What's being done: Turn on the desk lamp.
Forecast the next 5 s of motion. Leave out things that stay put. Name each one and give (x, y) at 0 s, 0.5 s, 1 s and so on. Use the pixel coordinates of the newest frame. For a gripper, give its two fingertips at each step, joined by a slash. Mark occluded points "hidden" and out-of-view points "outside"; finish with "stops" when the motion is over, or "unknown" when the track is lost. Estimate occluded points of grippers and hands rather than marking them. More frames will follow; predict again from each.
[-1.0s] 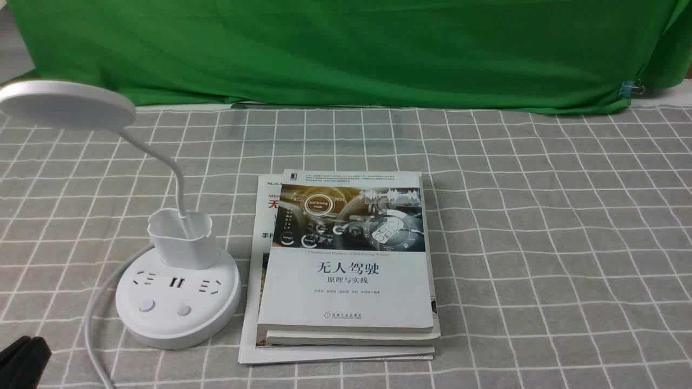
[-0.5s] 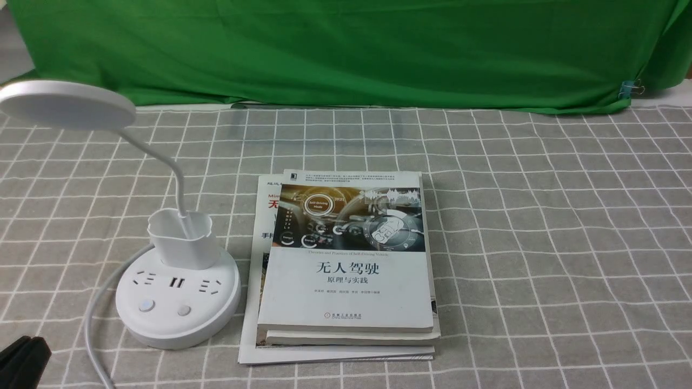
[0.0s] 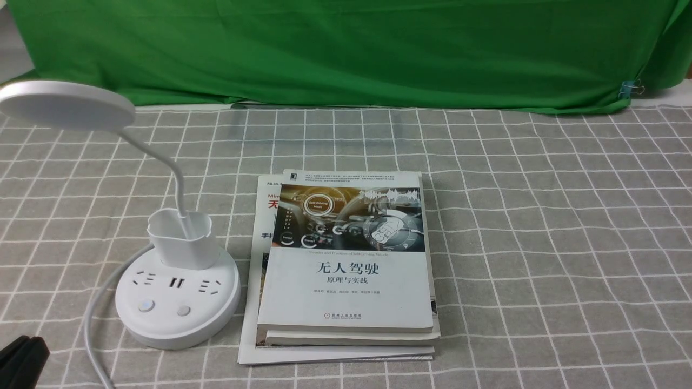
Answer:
robot's left gripper: (30, 350)/(33, 350) (9, 313)/(11, 314) outside (46, 265)/(48, 265) (140, 311)/(142, 311) (172, 308)/(174, 308) (187, 302)/(189, 303) (191, 306)/(193, 306) (142, 313)/(144, 313) (79, 277)/(81, 278) (53, 269)/(55, 269)

